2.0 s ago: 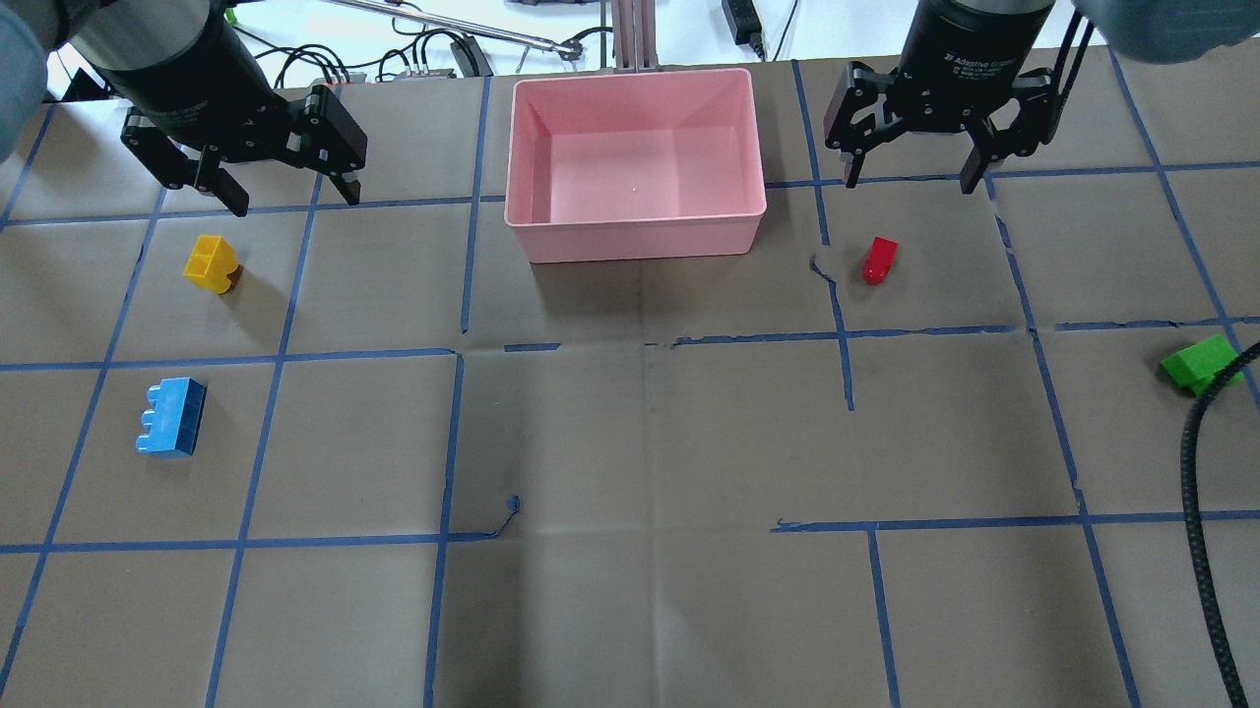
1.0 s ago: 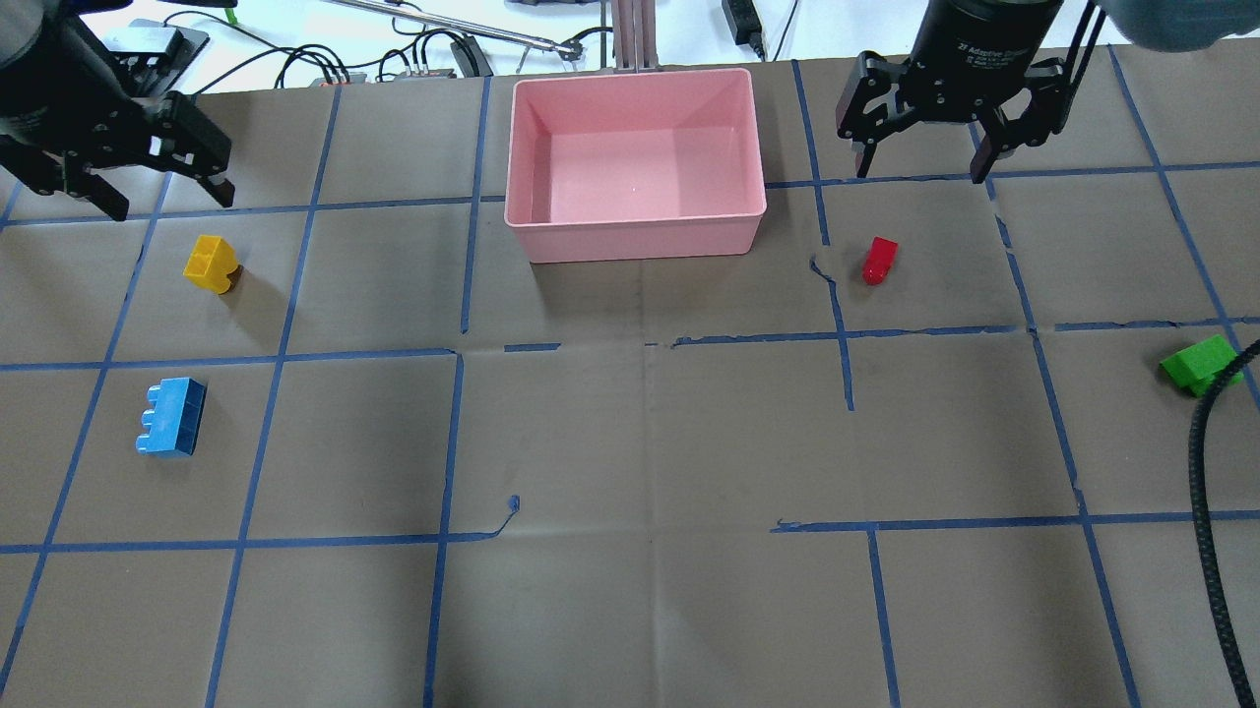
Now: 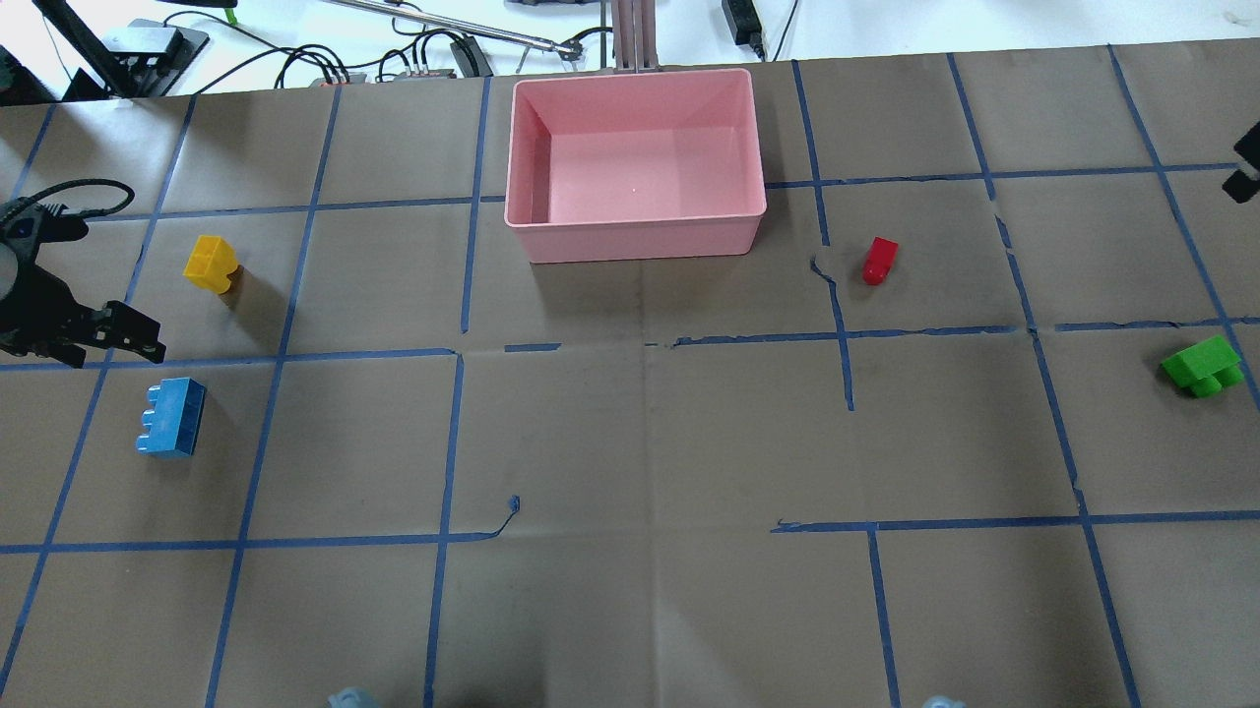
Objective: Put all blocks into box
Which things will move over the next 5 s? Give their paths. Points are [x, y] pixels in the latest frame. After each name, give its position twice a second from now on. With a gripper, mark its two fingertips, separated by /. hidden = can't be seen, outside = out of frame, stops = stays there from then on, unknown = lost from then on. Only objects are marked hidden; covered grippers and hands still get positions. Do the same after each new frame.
blue block: [171, 417] [171, 417] [171, 418] [172, 411] [173, 398] [175, 375] [238, 284] [385, 183] [501, 139] [587, 149] [632, 191]
green block: [1203, 366] [1203, 366] [1203, 366] [1203, 366] [1203, 366] [1203, 366] [1205, 334] [1198, 242] [1125, 168] [1023, 122] [942, 119]
robot's left gripper: [88, 359]/[162, 355] [126, 402]/[192, 397] [140, 424]/[203, 417] [155, 420]/[199, 418] [172, 407]/[182, 407] [177, 384]/[187, 383] [223, 291]/[233, 291] [366, 184]/[377, 182] [509, 117]/[520, 114] [546, 138]/[573, 129] [469, 123]/[535, 107]
robot's right gripper: [1232, 197]/outside outside [1235, 343]/outside [1192, 377]/[1256, 358] [1178, 392]/[1240, 373] [1191, 391]/[1237, 376] [1201, 371]/[1247, 356] [1196, 276]/[1248, 257] [1109, 170]/[1166, 156] [972, 141]/[1033, 136] [893, 135]/[953, 136]

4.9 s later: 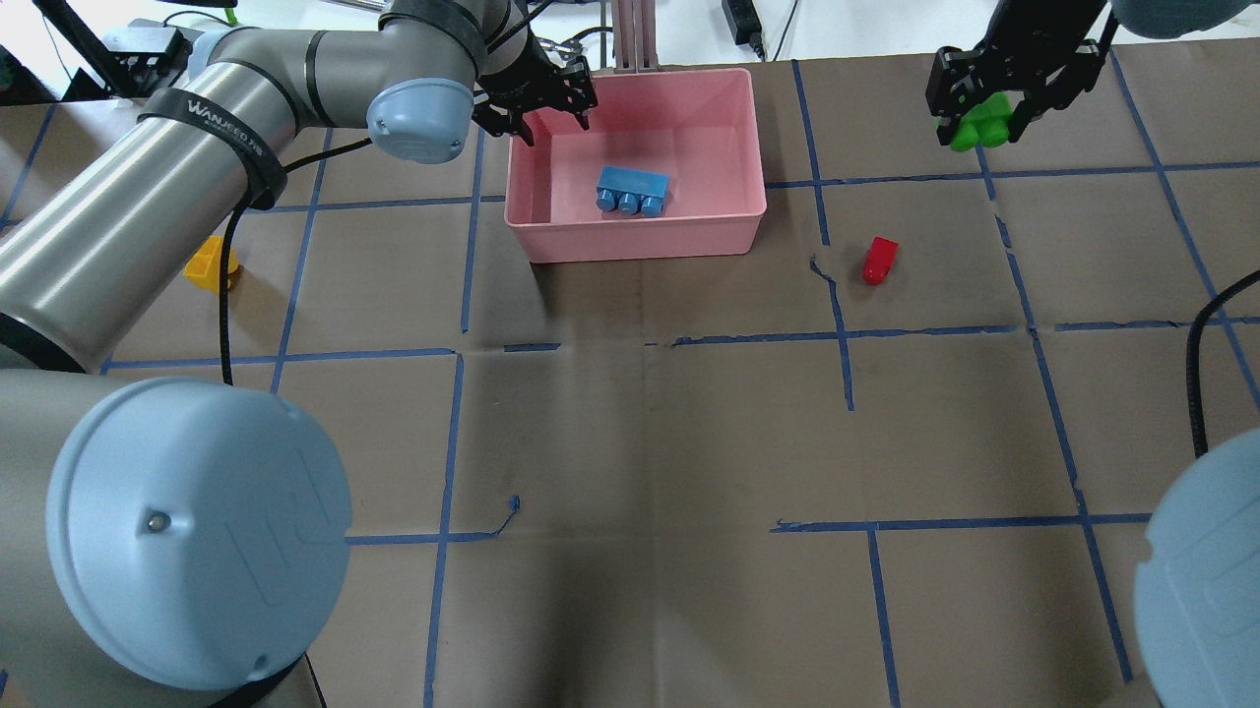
green block: [980, 122] [821, 108] [718, 153] [680, 193] [689, 214] stops
yellow block: [211, 264] [211, 264] [211, 264] [211, 264] [211, 264] [208, 266] [222, 256] [302, 206] [428, 162] [483, 182] [539, 202]
robot's left gripper: [502, 130]/[559, 114] [354, 141]/[421, 126] [225, 185]/[292, 183] [159, 217]/[220, 231] [170, 239]/[222, 258] [193, 257]/[228, 269] [210, 250]/[230, 256] [298, 201]/[322, 202] [443, 148]/[467, 140] [535, 155]/[558, 142] [531, 162]/[580, 136]
robot's right gripper: [917, 138]/[978, 138] [782, 126]/[840, 130] [671, 169]/[721, 173] [640, 176]/[707, 182] [673, 143]/[746, 148] [782, 125]/[862, 126] [854, 181]/[932, 189] [845, 230]/[915, 242] [837, 248]/[900, 260] [843, 257]/[892, 266] [856, 258]/[881, 262]

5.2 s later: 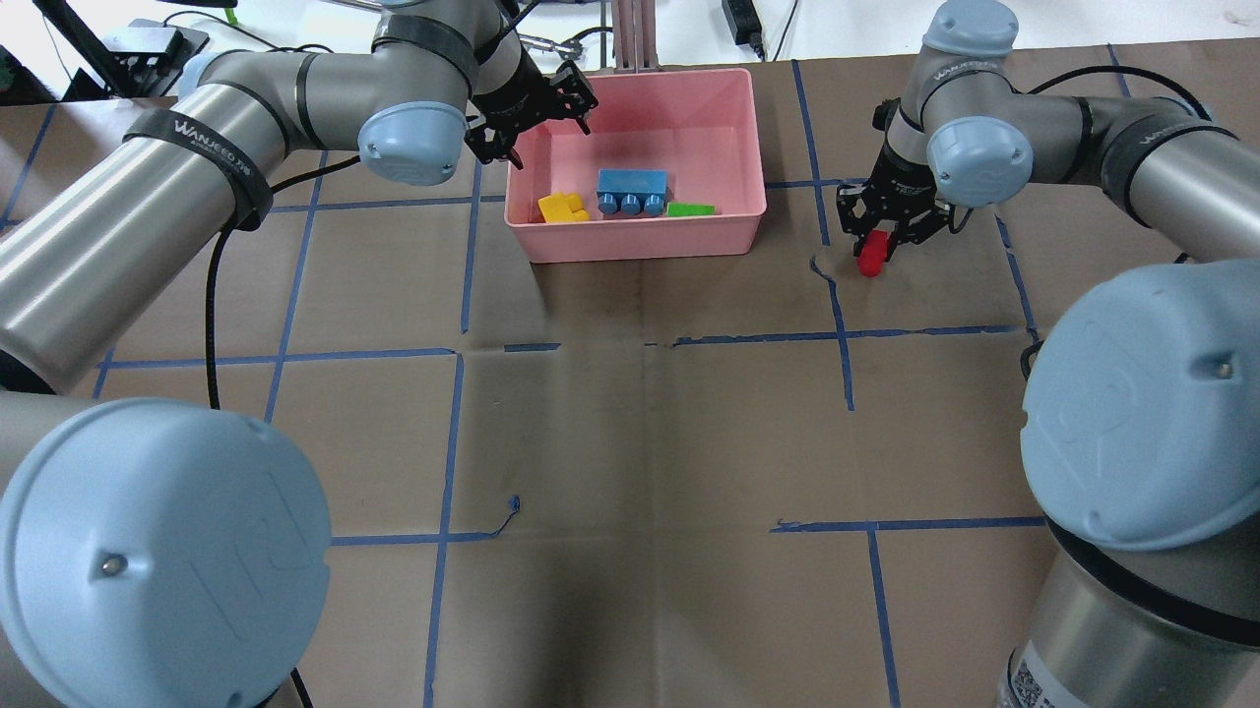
red block: [872, 252] [894, 147] [813, 82] [742, 122] [691, 153] [685, 157] stops
robot's left gripper: [516, 159]/[578, 127] [472, 157]/[541, 131] [396, 162]/[479, 145] [331, 173]/[427, 161] [320, 188]/[419, 178] [326, 210]/[428, 202] [320, 215]/[423, 208] stops
robot's right gripper: [859, 244]/[884, 248] [874, 148]/[902, 152] [792, 83]/[821, 88] [699, 126]/[728, 132] [678, 155]/[735, 165] [673, 161]/[740, 164] [675, 163]/[741, 152] [707, 133]/[779, 122] [796, 130]/[882, 120] [849, 180]/[948, 171] [852, 188]/[956, 183]

